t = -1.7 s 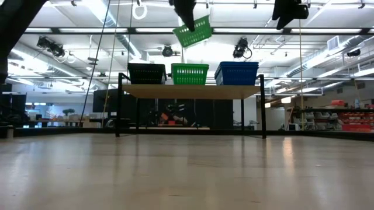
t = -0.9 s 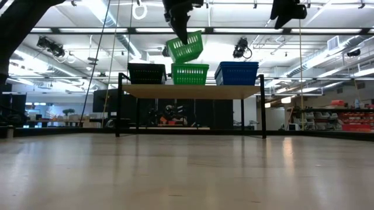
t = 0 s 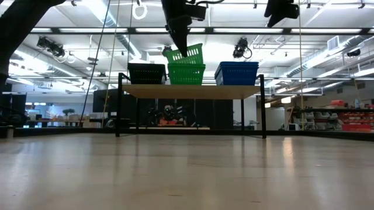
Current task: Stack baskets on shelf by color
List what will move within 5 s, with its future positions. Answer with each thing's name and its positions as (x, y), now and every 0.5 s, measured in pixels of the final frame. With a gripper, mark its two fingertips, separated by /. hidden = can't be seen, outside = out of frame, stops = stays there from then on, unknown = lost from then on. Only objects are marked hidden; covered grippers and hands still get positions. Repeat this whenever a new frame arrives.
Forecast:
green plastic basket: (185, 58) (186, 69) (186, 71) (186, 71) (186, 71) (188, 70) (191, 70) (191, 70) stops
robot's left gripper: (186, 56)/(186, 56) (186, 56)/(187, 56) (185, 55)/(186, 56) (182, 44)/(184, 43) (187, 56)/(189, 55) (193, 67)/(194, 65) (199, 66)/(199, 66) (199, 67)/(199, 67) (200, 67)/(200, 66) (199, 62)/(199, 62) (201, 58)/(202, 58)
robot's right gripper: (266, 18)/(269, 27) (265, 17)/(268, 26) (265, 17)/(268, 26) (259, 14)/(261, 24) (259, 14)/(261, 23) stops

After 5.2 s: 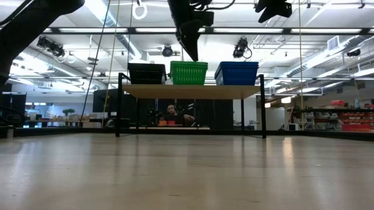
robot's left gripper: (197, 60)/(198, 60) (198, 63)/(199, 63) (197, 58)/(198, 57) (197, 65)/(199, 64) (201, 67)/(201, 66) (201, 67)/(201, 66) (199, 67)/(199, 67) (199, 67)/(199, 66) (205, 28)/(209, 25) outside outside
robot's right gripper: (256, 12)/(259, 22) (257, 12)/(260, 22) (257, 13)/(260, 22) (257, 13)/(259, 22) (257, 13)/(260, 22) (257, 13)/(260, 23) (257, 13)/(260, 23) (257, 13)/(260, 23) (257, 13)/(260, 22) outside outside

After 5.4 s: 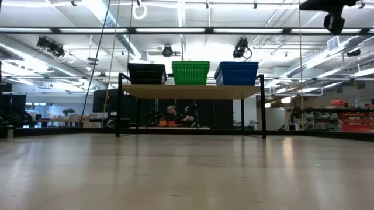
robot's left gripper: outside outside outside outside (103, 3)/(103, 3) (106, 48)/(106, 48) (105, 54)/(105, 54) stops
robot's right gripper: (298, 8)/(298, 8) (297, 29)/(297, 29) (287, 4)/(287, 4) (292, 6)/(292, 6) (296, 3)/(296, 3) (293, 33)/(293, 33) (293, 47)/(293, 47) (290, 56)/(290, 56) stops

